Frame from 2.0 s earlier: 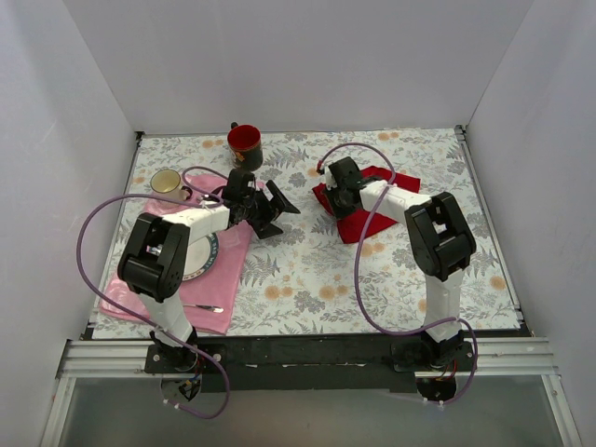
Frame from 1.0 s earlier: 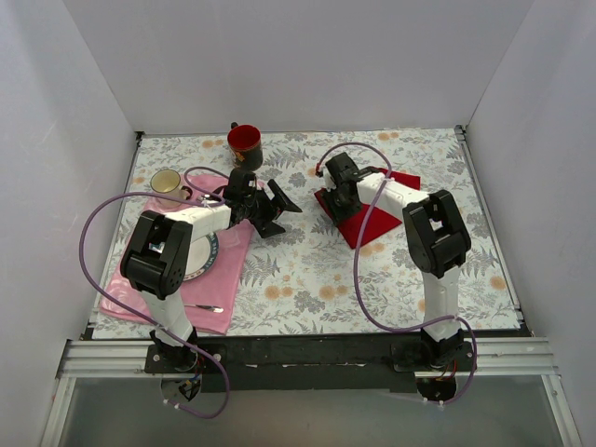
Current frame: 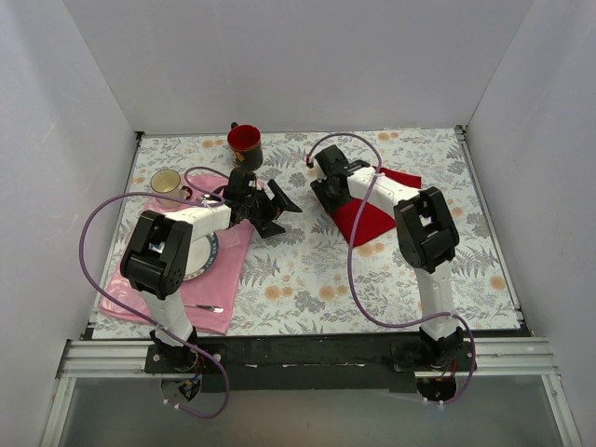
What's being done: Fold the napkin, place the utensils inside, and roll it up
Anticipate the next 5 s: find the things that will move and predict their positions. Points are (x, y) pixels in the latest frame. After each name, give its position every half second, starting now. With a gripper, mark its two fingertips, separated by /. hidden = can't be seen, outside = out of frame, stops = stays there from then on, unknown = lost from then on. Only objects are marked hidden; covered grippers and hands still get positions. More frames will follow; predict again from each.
robot's left gripper: (286, 229)/(301, 211) (286, 229)/(301, 211) (287, 227)/(302, 208) (300, 215)/(312, 195) (305, 208)/(316, 189) (310, 206)/(320, 189) (312, 205)/(321, 192) (307, 205)/(321, 190) (299, 208)/(314, 193) (297, 214)/(313, 197) (303, 220)/(319, 204)
robot's right gripper: (329, 211)/(340, 205) (328, 213)/(338, 207) (329, 209)/(329, 209) (325, 209)/(325, 209) (323, 211)/(323, 211) (324, 211)/(324, 211) (325, 212)/(325, 212) (326, 217)/(337, 213) (328, 229)/(343, 221) (332, 232)/(338, 228) (332, 226)/(332, 226)

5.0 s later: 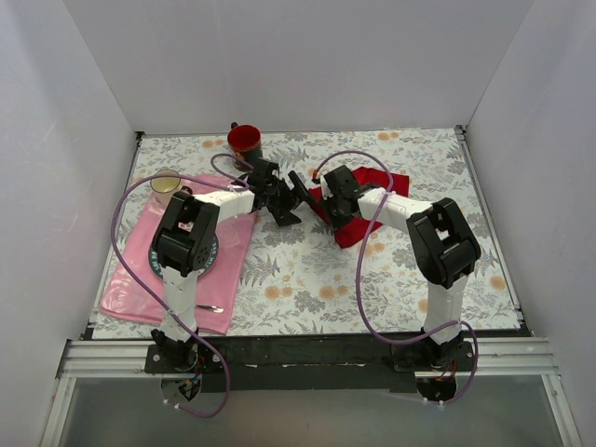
robot's left gripper: (302, 220)/(318, 204) (313, 223)/(327, 205) (317, 220)/(329, 203) (322, 217)/(326, 211) (324, 215)/(325, 215) (326, 217)/(326, 217) (328, 220)/(328, 220) (326, 220)/(326, 220) (316, 217)/(325, 209) (300, 205)/(310, 197) (303, 221)/(320, 206)
robot's right gripper: (333, 226)/(333, 226) (330, 227)/(330, 227) (330, 227)/(330, 227) (329, 227)/(329, 227) (331, 231)/(336, 229) (325, 242)/(343, 229) (324, 234)/(339, 222) (332, 228)/(335, 226) (332, 222)/(332, 222) (330, 223)/(330, 223) (332, 227)/(332, 227)

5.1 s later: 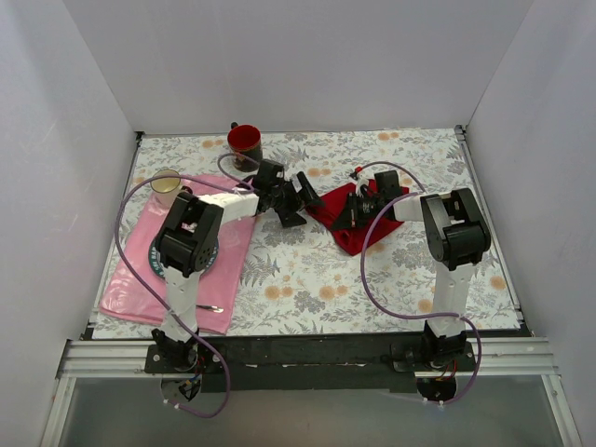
red napkin: (359, 214) (362, 216) (364, 219) (366, 222) (366, 224) (366, 224) stops
robot's left gripper: (307, 221)/(325, 206) (316, 217)/(328, 208) (318, 215)/(320, 215) (321, 223)/(321, 223) (321, 228)/(321, 228) (318, 225)/(320, 224) (304, 201)/(318, 193) (310, 228)/(328, 220) (309, 228)/(327, 220) (325, 224)/(333, 220) (322, 225)/(322, 225)
robot's right gripper: (331, 228)/(331, 228) (331, 228)/(331, 228) (329, 227)/(331, 227) (320, 236)/(337, 226) (320, 240)/(334, 229) (327, 229)/(327, 229) (332, 227)/(332, 227) (332, 235)/(332, 235) stops

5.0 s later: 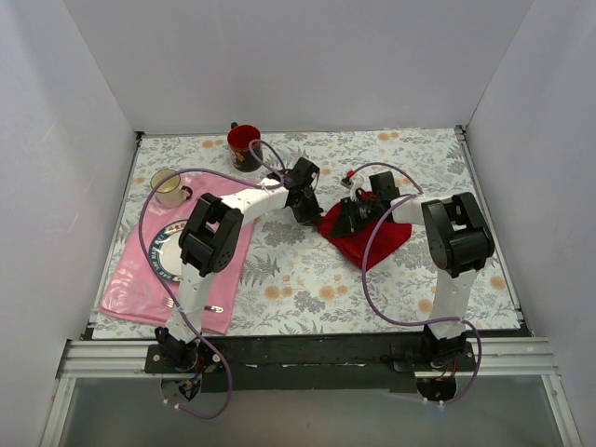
red napkin: (366, 229) (365, 232) (365, 233) (365, 239) (367, 247) (368, 250) stops
robot's left gripper: (322, 225)/(322, 225) (321, 232)/(321, 232) (317, 236)/(317, 236) (316, 235)/(319, 233) (305, 217)/(320, 211) (330, 234)/(333, 233) (335, 238)/(336, 238) (338, 242)/(339, 242) stops
robot's right gripper: (328, 235)/(330, 235) (318, 243)/(335, 230) (323, 248)/(334, 238) (326, 247)/(326, 247) (330, 254)/(330, 254) (331, 257)/(331, 257) (332, 256)/(332, 256) (333, 253)/(336, 253) (341, 255)/(355, 253) (349, 271)/(364, 265) (361, 284)/(363, 283)

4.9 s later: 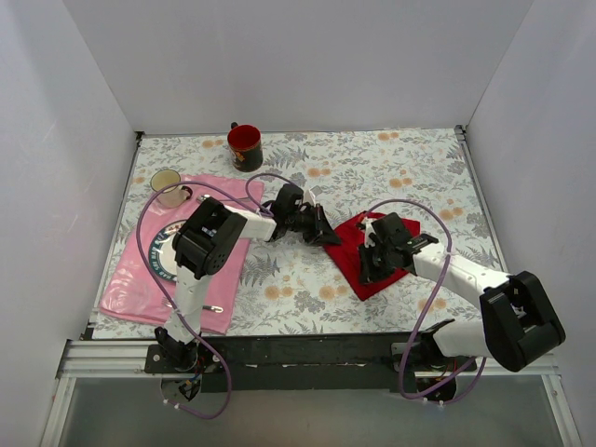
red napkin: (371, 252) (369, 254) (370, 254) (371, 254) (372, 254) (369, 256) (361, 257) stops
robot's left gripper: (341, 243)/(341, 243) (341, 245)/(341, 245) (341, 246)/(341, 246) (341, 247)/(341, 247) (341, 248)/(341, 248) (337, 242)/(341, 240) (319, 214)/(331, 213) (310, 240)/(321, 250) (316, 251)/(322, 268) (324, 255)/(326, 268) (320, 237)/(331, 260)
robot's right gripper: (360, 282)/(362, 281) (361, 285)/(376, 282) (339, 269)/(357, 258) (330, 269)/(346, 257) (336, 266)/(345, 261) (337, 263)/(340, 262) (330, 262)/(331, 262) (331, 268)/(332, 268) stops

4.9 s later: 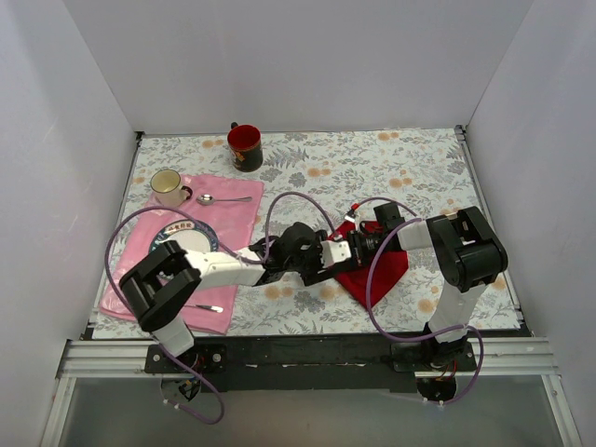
red napkin: (362, 261) (360, 261) (357, 259) (351, 257) (347, 256) (346, 259) (344, 263) (340, 266) (339, 265) (336, 259) (336, 255)
robot's left gripper: (322, 252)/(327, 273) (309, 230)/(325, 229) (303, 269)/(317, 257) (298, 263)/(313, 249) (300, 259)/(313, 247) (309, 251)/(309, 250) (303, 257)/(303, 256) (300, 261)/(301, 261) (299, 260)/(299, 260) (282, 250)/(300, 230) (305, 253)/(309, 249)
robot's right gripper: (333, 272)/(334, 272) (332, 268)/(333, 268) (326, 267)/(327, 267) (320, 263)/(321, 263) (317, 263)/(318, 263) (312, 263)/(313, 263) (308, 265)/(325, 254) (301, 278)/(314, 266) (304, 271)/(304, 271) (308, 268)/(308, 268) (310, 268)/(311, 268)

